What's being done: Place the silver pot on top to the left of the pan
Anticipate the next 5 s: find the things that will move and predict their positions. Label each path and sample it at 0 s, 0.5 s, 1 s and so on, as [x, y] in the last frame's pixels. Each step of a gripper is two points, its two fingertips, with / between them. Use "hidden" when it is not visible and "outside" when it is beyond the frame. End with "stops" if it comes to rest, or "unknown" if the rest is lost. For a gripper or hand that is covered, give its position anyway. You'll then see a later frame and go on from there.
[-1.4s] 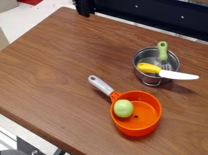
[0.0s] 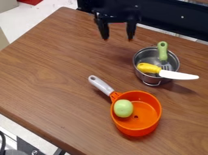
silver pot: [156, 65] [156, 65] [156, 65] [156, 65] [156, 66] [155, 66] [155, 66] [146, 61] [131, 52] [113, 42] [97, 30]
toy knife with yellow handle: [167, 72] [167, 72] [167, 72] [167, 72] [166, 72] [166, 68] [167, 67] [159, 61] [144, 52] [126, 42] [109, 30]
spatula with green handle: [164, 58] [164, 58] [164, 58] [164, 58] [161, 60] [154, 63] [153, 64] [144, 59] [130, 50] [112, 40] [96, 28]
black robot gripper: [106, 39]/[130, 40] [113, 46]/[138, 47] [121, 52]/[146, 55] [122, 58]/[145, 62] [120, 58]/[143, 62] [128, 61]/[141, 63] [130, 62]/[137, 64] [123, 57]/[127, 59] [109, 49]/[114, 51] [92, 41]/[97, 43] [76, 29]/[81, 32]

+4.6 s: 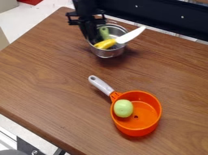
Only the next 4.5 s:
silver pot: [108, 40] [92, 34] [76, 45] [75, 51] [74, 57] [73, 59] stops
toy knife with yellow handle: [120, 39] [104, 33] [87, 45] [86, 51] [84, 57] [84, 60] stops
spatula with green handle: [107, 38] [91, 32] [77, 43] [76, 49] [75, 55] [74, 58] stops
black robot gripper: [87, 39]/[92, 40] [71, 32]/[76, 34] [56, 41]/[62, 44] [53, 44]/[62, 46] [51, 46]/[62, 48] [52, 43]/[71, 46] [63, 35]/[84, 37] [81, 34]/[103, 37] [99, 37]/[122, 40] [113, 39]/[137, 42]

